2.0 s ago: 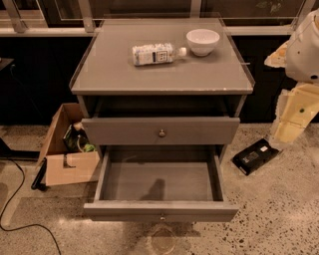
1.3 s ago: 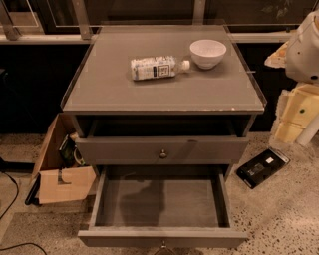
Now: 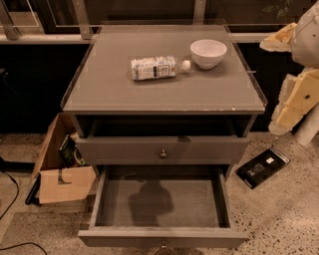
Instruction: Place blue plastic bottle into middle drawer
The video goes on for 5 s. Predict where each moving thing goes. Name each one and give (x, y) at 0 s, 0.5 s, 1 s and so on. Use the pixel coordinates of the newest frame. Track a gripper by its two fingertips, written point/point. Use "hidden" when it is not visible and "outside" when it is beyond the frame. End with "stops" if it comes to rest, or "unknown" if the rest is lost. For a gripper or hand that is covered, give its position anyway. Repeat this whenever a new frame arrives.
robot gripper with yellow fingers: (261, 45)/(276, 130) (245, 41)/(271, 120) (228, 34)/(263, 112) (226, 33)/(259, 110) (219, 32)/(252, 106) (210, 32)/(236, 99) (197, 30)/(220, 92) (187, 28)/(206, 86) (184, 27)/(201, 86) (182, 26)/(196, 85) (176, 23)/(188, 81)

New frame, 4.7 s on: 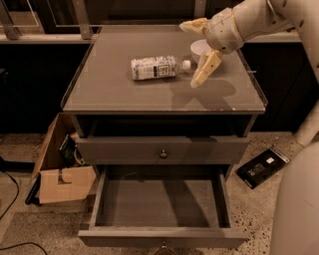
robot gripper with yellow fingers: (181, 26)/(194, 85) (173, 22)/(186, 79) (165, 21)/(178, 76) (159, 27)/(174, 78) (155, 30)/(171, 80) (153, 34)/(168, 82) (148, 43)/(164, 87) (147, 50)/(160, 85) (146, 58)/(156, 83) (145, 63)/(153, 81) (145, 62)/(153, 81)

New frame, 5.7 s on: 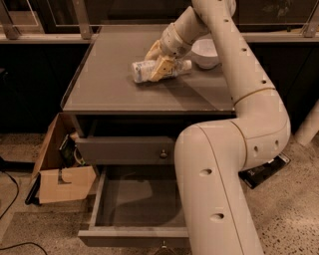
plastic bottle with blue and white label: (160, 70) (167, 58) (170, 52) (170, 61) (168, 69) (167, 75) (170, 80) (171, 84) (174, 89) (178, 93) (180, 95)
robot gripper with yellow fingers: (145, 61)/(153, 80) (151, 49)/(158, 69) (154, 41)/(161, 63) (153, 48)/(161, 73) (151, 56)/(160, 82) (150, 62)/(159, 89) (153, 65)/(162, 95) (154, 69)/(163, 99) (157, 73)/(165, 105) (160, 78)/(166, 110) (163, 81)/(166, 112)

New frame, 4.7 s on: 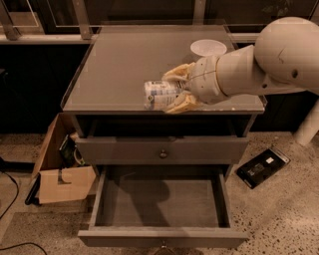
plastic bottle with blue and white label: (179, 94) (181, 95) (183, 97) (183, 97) (182, 101) (181, 109) (181, 122) (180, 135) (181, 145) (181, 156) (181, 166)
robot gripper with yellow fingers: (161, 79)/(166, 111) (164, 81)/(166, 112) (166, 82)/(167, 113) (166, 82)/(166, 114) (165, 86)/(165, 118) (165, 94)/(166, 126) (165, 107)/(166, 137) (166, 120)/(167, 149) (167, 131)/(167, 158) (169, 142)/(168, 168) (170, 153)/(168, 178)

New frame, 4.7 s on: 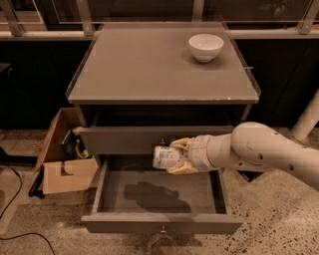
plastic bottle with blue and white label: (181, 159) (181, 170) (181, 174) (180, 176) (176, 181) (176, 187) (175, 193) (172, 194) (172, 195) (169, 196) (163, 199)
robot gripper with yellow fingers: (169, 145)/(168, 171) (170, 157)/(168, 181) (170, 161)/(168, 185) (169, 163)/(166, 186) (166, 167)/(162, 189) (166, 173)/(162, 194) (165, 179)/(161, 200) (166, 181)/(161, 203) (165, 182)/(160, 203) (166, 179)/(160, 205) (170, 170)/(161, 211)

